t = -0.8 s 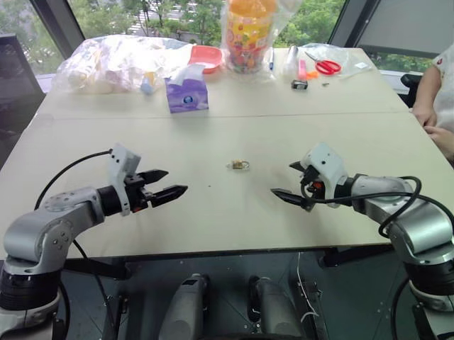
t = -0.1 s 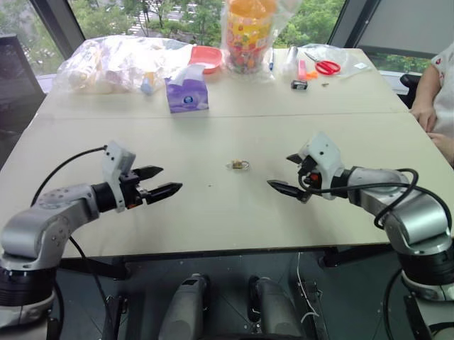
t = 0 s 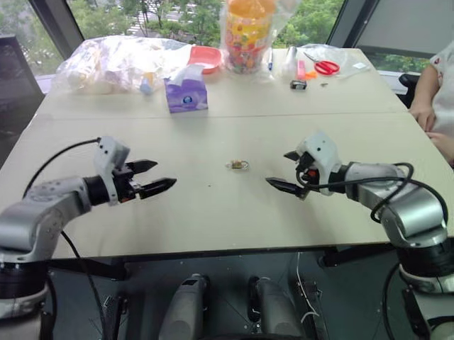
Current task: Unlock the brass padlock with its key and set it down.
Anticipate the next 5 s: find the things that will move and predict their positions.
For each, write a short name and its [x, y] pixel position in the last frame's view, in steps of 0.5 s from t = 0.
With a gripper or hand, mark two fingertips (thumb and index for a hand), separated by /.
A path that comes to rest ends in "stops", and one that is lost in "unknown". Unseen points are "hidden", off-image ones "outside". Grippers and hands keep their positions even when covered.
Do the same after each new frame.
brass padlock: [240, 165] [237, 165] [231, 165] [229, 167] [228, 168] [226, 165] [223, 144] [220, 135] [217, 126] [218, 127] [217, 131]
small silver key: [229, 166] [227, 166] [221, 166] [219, 166] [217, 166] [216, 164] [214, 143] [211, 134] [208, 124] [208, 124] [208, 128]
left gripper: [158, 163]/[177, 180] [160, 156]/[171, 182] [164, 160]/[177, 186] [166, 158]/[179, 183] [167, 157]/[181, 182] [172, 152]/[186, 174] [183, 133]/[195, 148] [193, 126]/[201, 136] [202, 118]/[206, 124] [208, 120]/[210, 123] [208, 125]/[209, 128]
right gripper: [283, 155]/[265, 179] [240, 147]/[230, 170] [231, 162]/[228, 171] [232, 158]/[226, 177] [229, 157]/[221, 179] [225, 158]/[220, 172] [219, 140]/[217, 147] [216, 129]/[214, 139] [213, 119]/[211, 131] [213, 118]/[211, 132] [213, 124]/[210, 137]
human hand on the left: [433, 124]/[427, 131] [431, 123]/[425, 130] [421, 121]/[415, 127] [421, 120]/[415, 127] [418, 118]/[412, 125] [420, 118]/[413, 125] stops
human hand on the right: [436, 135]/[426, 133] [434, 132]/[424, 132] [426, 130]/[416, 130] [424, 129]/[414, 130] [421, 127]/[411, 127] stops

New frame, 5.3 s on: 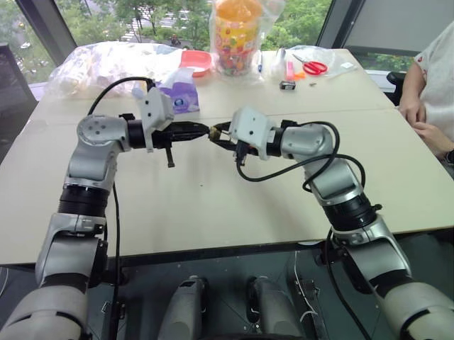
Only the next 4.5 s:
brass padlock: [217, 134] [218, 129] [214, 124] [215, 125] [216, 124] [217, 125] [217, 125] [215, 128] [222, 134] [248, 158]
small silver key: [208, 131] [207, 127] [201, 123] hidden hidden hidden hidden hidden hidden hidden
left gripper: [209, 128]/[209, 131] [207, 124]/[208, 129] [201, 123]/[204, 129] [210, 123]/[213, 127] [213, 124]/[216, 127] [213, 124]/[215, 128] [212, 125]/[215, 128] [210, 125]/[213, 129] [218, 131]/[221, 134] [247, 154]/[249, 157]
right gripper: [213, 127]/[210, 140] [213, 121]/[210, 135] [208, 116]/[207, 130] [208, 116]/[207, 132] [213, 111]/[209, 133] [230, 99]/[215, 126] [246, 86]/[221, 120] [249, 100]/[227, 132] [262, 125]/[242, 154] [285, 166]/[265, 188]

